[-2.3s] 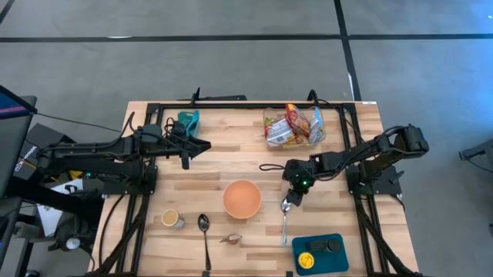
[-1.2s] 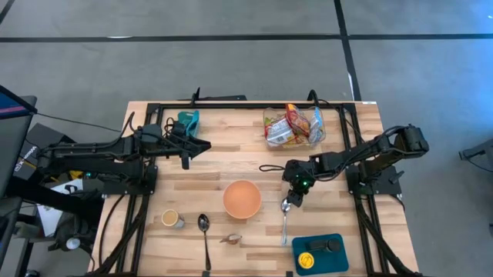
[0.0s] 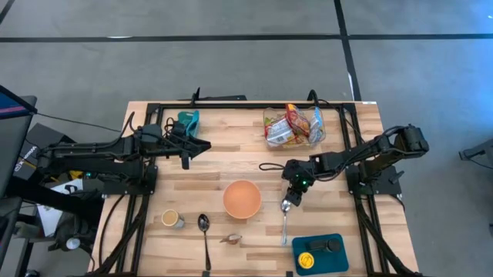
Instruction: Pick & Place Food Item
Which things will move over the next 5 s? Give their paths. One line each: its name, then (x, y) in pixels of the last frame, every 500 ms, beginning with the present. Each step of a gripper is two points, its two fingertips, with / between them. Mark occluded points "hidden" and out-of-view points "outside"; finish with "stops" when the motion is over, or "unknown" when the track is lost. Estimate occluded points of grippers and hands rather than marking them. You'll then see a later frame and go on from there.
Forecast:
silver spoon: (285, 222) (285, 222) (284, 223) (284, 224) (283, 225) (284, 226) (281, 227) (273, 227) (265, 226) (249, 211) (237, 183)
robot's right gripper: (285, 200)/(287, 196) (285, 202)/(287, 198) (285, 204)/(287, 200) (281, 210)/(282, 206) (284, 210)/(285, 207) (285, 210)/(285, 209) (282, 209)/(282, 209) (270, 209)/(270, 209) (263, 207)/(263, 207) (249, 192)/(249, 192) (242, 163)/(242, 163)

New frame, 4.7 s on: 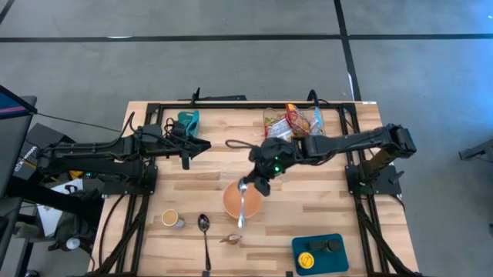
silver spoon: (242, 202) (235, 174) (230, 158) (230, 142) (228, 134) (227, 132) (227, 130) (226, 123) (225, 120) stops
robot's left gripper: (210, 143)/(211, 145) (209, 138)/(210, 141) (207, 130)/(208, 132) (210, 140)/(210, 142) (211, 145)/(212, 146) (217, 149)/(218, 151) (219, 148)/(220, 149) (219, 137)/(220, 139) (218, 131)/(220, 132) stops
robot's right gripper: (245, 181)/(245, 181) (242, 157)/(242, 157) (239, 141)/(239, 141) (241, 125)/(241, 125) (239, 118)/(239, 118) (240, 117)/(240, 117) (240, 116)/(240, 116) (241, 106)/(241, 106) stops

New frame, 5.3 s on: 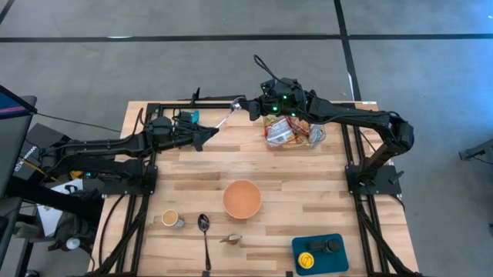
silver spoon: (225, 119) (217, 113) (203, 113) (189, 122) (185, 127) stops
robot's left gripper: (219, 129)/(219, 129) (212, 122)/(212, 122) (196, 124)/(196, 124) (181, 131)/(181, 131) (170, 134)/(170, 134) (170, 135)/(170, 135) (172, 137)/(172, 137) (175, 137)/(175, 137) stops
robot's right gripper: (240, 104)/(242, 102) (246, 108)/(250, 106) (249, 115)/(253, 113) (251, 119)/(254, 116) stops

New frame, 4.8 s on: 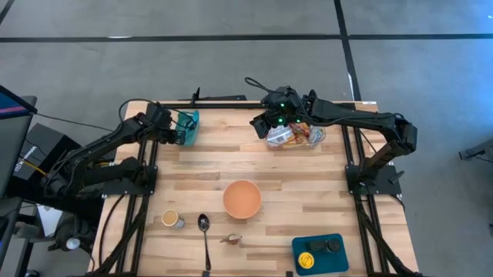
robot's left gripper: (176, 138)/(177, 138) (174, 137)/(177, 138) (175, 136)/(178, 137) (180, 133)/(181, 133) (196, 132)/(196, 132) (209, 137)/(209, 137) (205, 155)/(205, 155) (204, 172)/(204, 172) (213, 186)/(213, 186) (204, 199)/(204, 199) (180, 210)/(180, 210)

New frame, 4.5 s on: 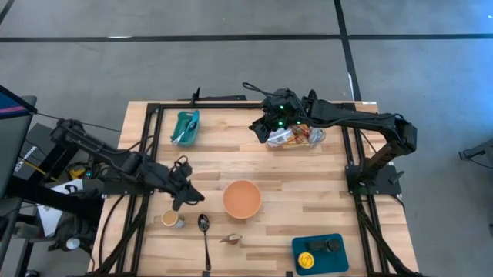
paper cup: (173, 219) (173, 219) (173, 219) (173, 219) (173, 219) (174, 219) (177, 218) (185, 214) stops
robot's left gripper: (204, 199)/(204, 199) (180, 210)/(180, 210) (157, 222)/(157, 222) (148, 219)/(148, 219) (151, 218)/(151, 218) (155, 225)/(155, 225) (168, 220)/(168, 220) (177, 213)/(177, 213) (171, 219)/(171, 219) (171, 215)/(169, 220) (176, 204)/(173, 222)

